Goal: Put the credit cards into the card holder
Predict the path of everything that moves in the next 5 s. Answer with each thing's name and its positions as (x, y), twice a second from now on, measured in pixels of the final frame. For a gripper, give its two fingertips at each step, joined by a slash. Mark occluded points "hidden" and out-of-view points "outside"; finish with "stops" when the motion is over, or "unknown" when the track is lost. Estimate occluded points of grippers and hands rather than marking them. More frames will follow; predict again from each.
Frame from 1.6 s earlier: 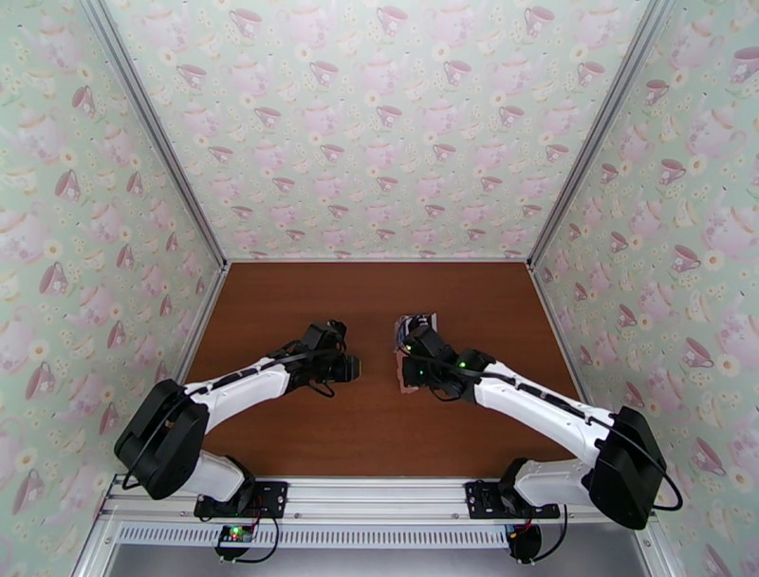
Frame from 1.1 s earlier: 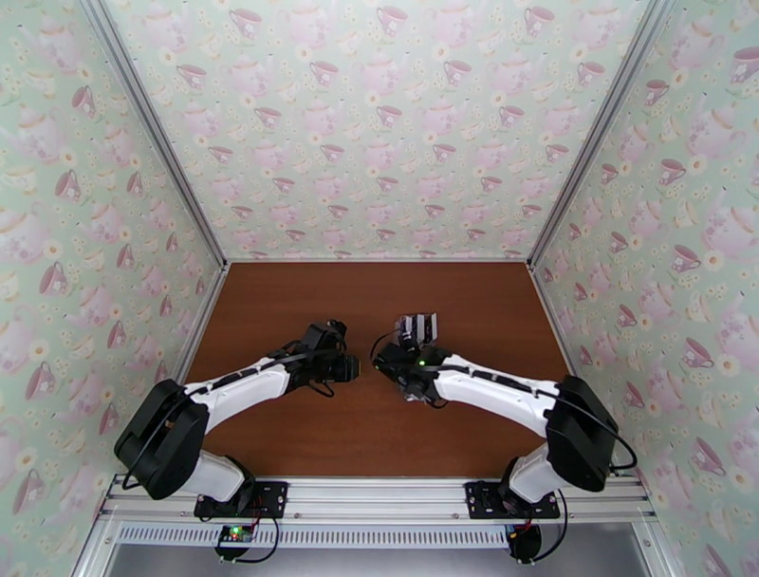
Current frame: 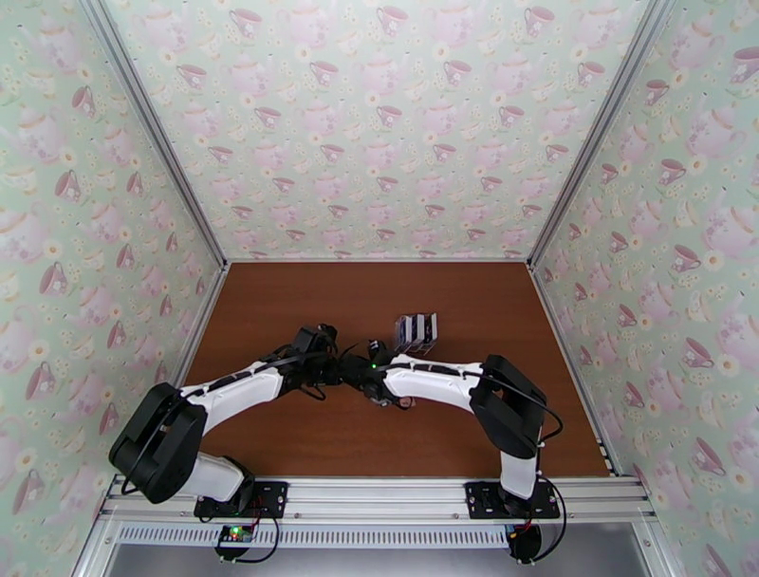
left gripper: (344, 375)/(344, 368) (358, 378)/(358, 371) (372, 380)/(372, 374) (387, 382)/(387, 376) (392, 381)/(392, 375) (398, 379)/(398, 373) stops
right gripper: (338, 372)/(339, 364) (361, 375)/(362, 368) (384, 378)/(384, 371) (407, 381)/(407, 374) (412, 382)/(412, 374) (417, 382)/(418, 375) (419, 382)/(421, 375) (420, 382)/(420, 375) (419, 382)/(419, 375) (414, 383)/(414, 376) (409, 384)/(409, 377)

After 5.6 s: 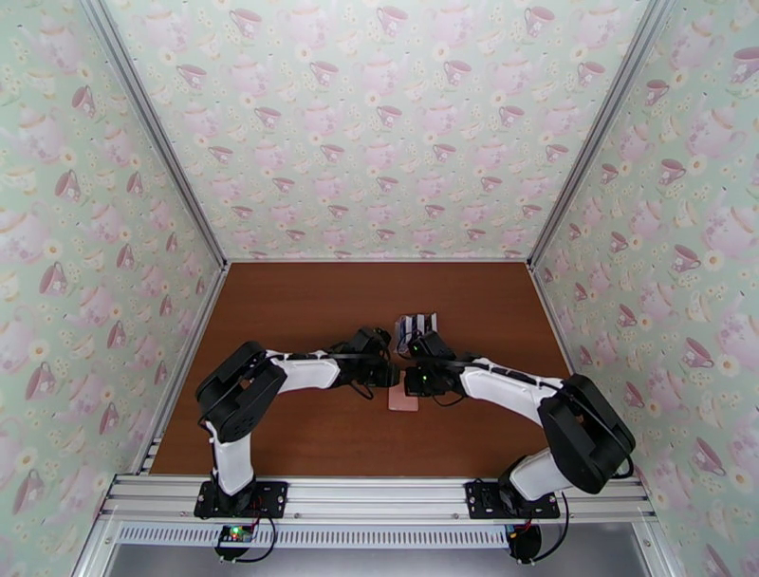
left gripper: (400, 380)/(400, 374) (400, 380)/(400, 374) (400, 380)/(400, 374) (399, 380)/(399, 374) (398, 380)/(398, 374) (397, 381)/(397, 375) (395, 381)/(395, 375) (389, 386)/(389, 379) (384, 391)/(384, 383) (387, 398)/(387, 391) (391, 403)/(391, 396)
right gripper: (404, 386)/(404, 379) (403, 386)/(403, 378) (401, 388)/(401, 380) (399, 389)/(399, 382) (398, 389)/(398, 382) (397, 389)/(397, 382) (395, 388)/(395, 381) (392, 387)/(392, 380) (387, 388)/(387, 381) (399, 385)/(399, 378) (405, 390)/(406, 383)

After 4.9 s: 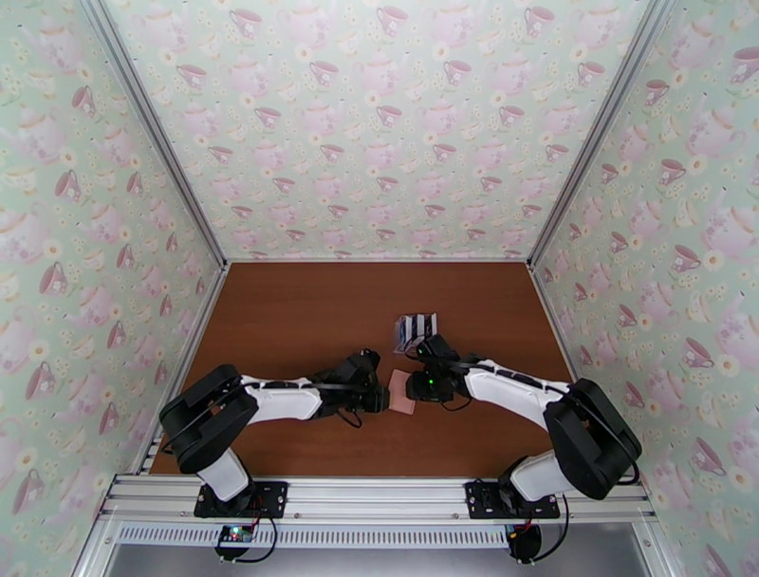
left gripper: (390, 402)/(390, 395) (393, 407)/(393, 400) (387, 405)/(387, 398) (372, 394)/(372, 387) (360, 375)/(360, 368) (340, 350)/(339, 343) (305, 325)/(294, 320) (279, 328)/(230, 332) (285, 330)/(239, 332) (289, 331)/(245, 331) (291, 330)/(245, 330)
right gripper: (406, 391)/(407, 383) (402, 387)/(402, 380) (400, 384)/(400, 377) (399, 379)/(399, 372) (406, 364)/(407, 356) (433, 340)/(435, 332) (465, 324)/(468, 316) (470, 326)/(474, 318) (470, 324)/(498, 322) (469, 323)/(510, 325) (466, 324)/(506, 326)

